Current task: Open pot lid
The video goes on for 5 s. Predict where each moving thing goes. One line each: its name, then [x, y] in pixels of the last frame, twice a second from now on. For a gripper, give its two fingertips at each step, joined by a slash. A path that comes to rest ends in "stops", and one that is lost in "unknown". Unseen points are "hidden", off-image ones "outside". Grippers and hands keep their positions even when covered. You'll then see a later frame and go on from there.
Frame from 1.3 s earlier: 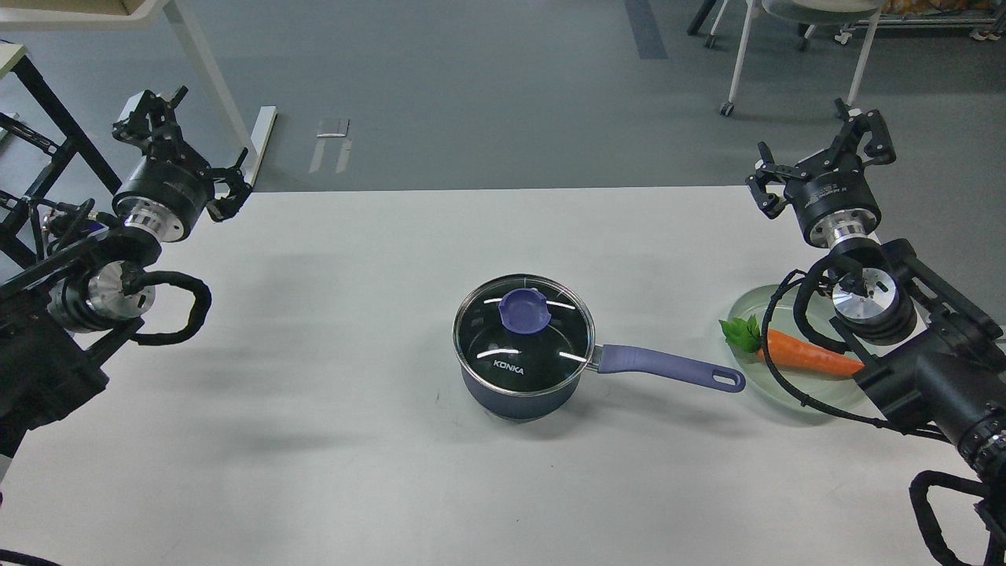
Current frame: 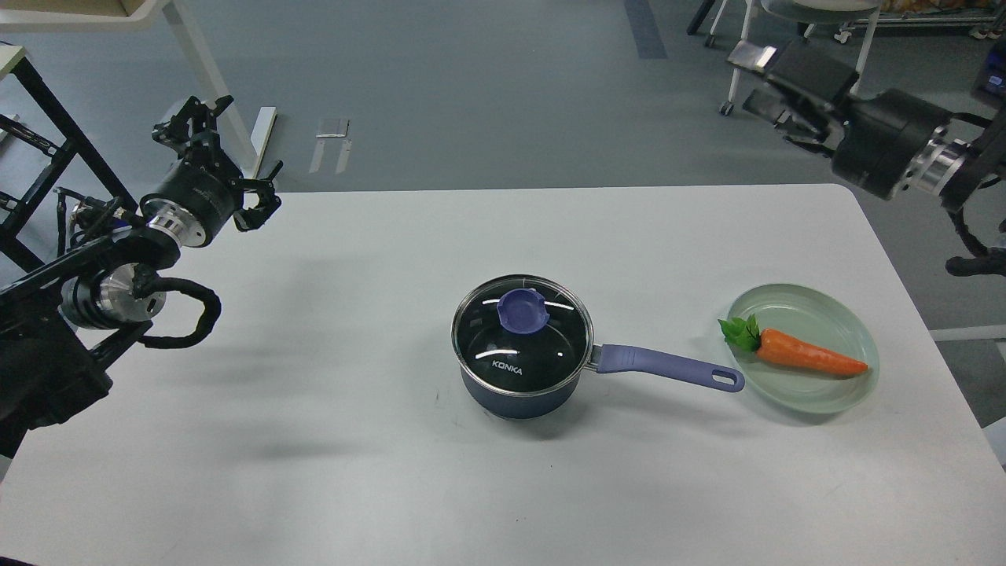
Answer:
robot's left gripper: [224, 97]/[272, 156] [230, 99]/[277, 158] [224, 93]/[270, 154] [209, 89]/[256, 150] [211, 86]/[258, 148] [229, 77]/[271, 142] [422, 111]/[408, 155] [560, 257]/[520, 220] [548, 322]/[517, 265] [538, 318]/[510, 269] [533, 317]/[518, 289]
robot's right gripper: [736, 52]/[750, 97] [653, 300]/[685, 248] [673, 404]/[693, 346] [651, 388]/[663, 351] [655, 386]/[667, 352] [658, 376]/[662, 365] [657, 371]/[661, 359] [651, 367]/[655, 356] stops

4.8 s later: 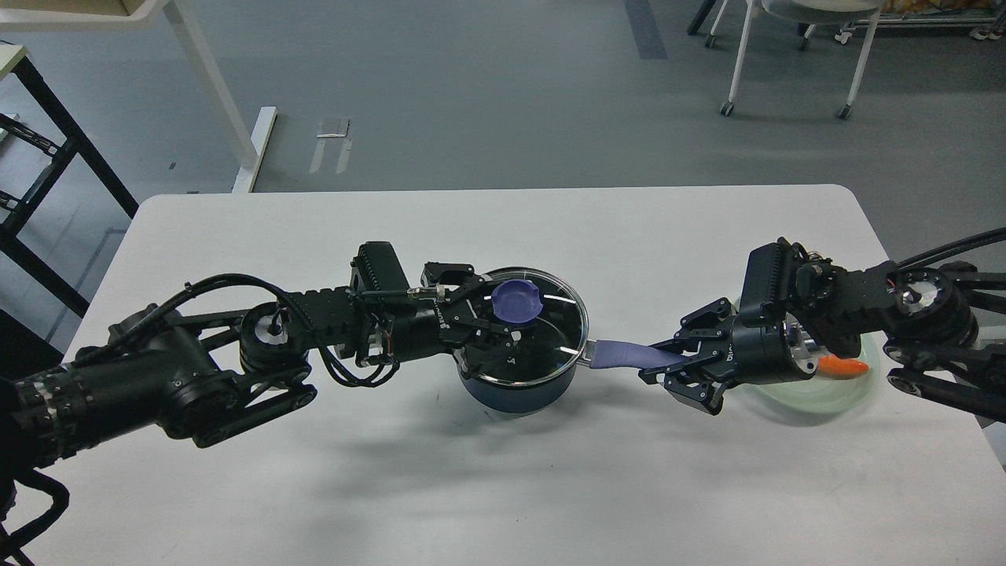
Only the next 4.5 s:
glass lid with purple knob: [520, 325] [517, 316] [410, 279] [315, 340] [306, 362] stops
robot's left gripper: [533, 321]/[515, 289] [530, 307]/[515, 280] [412, 239]/[393, 217] [315, 341]/[296, 320] [325, 353]/[292, 322] [329, 362]/[293, 326] [282, 199]/[236, 199] [180, 47]/[176, 102] [207, 38]/[237, 101] [199, 84]/[246, 141]
robot's right gripper: [649, 373]/[653, 361] [651, 372]/[654, 360] [654, 370]/[658, 358] [654, 371]/[658, 358] [658, 373]/[663, 359] [658, 375]/[665, 354] [660, 344]/[686, 292] outside/[795, 9] outside [895, 34]/[829, 86]

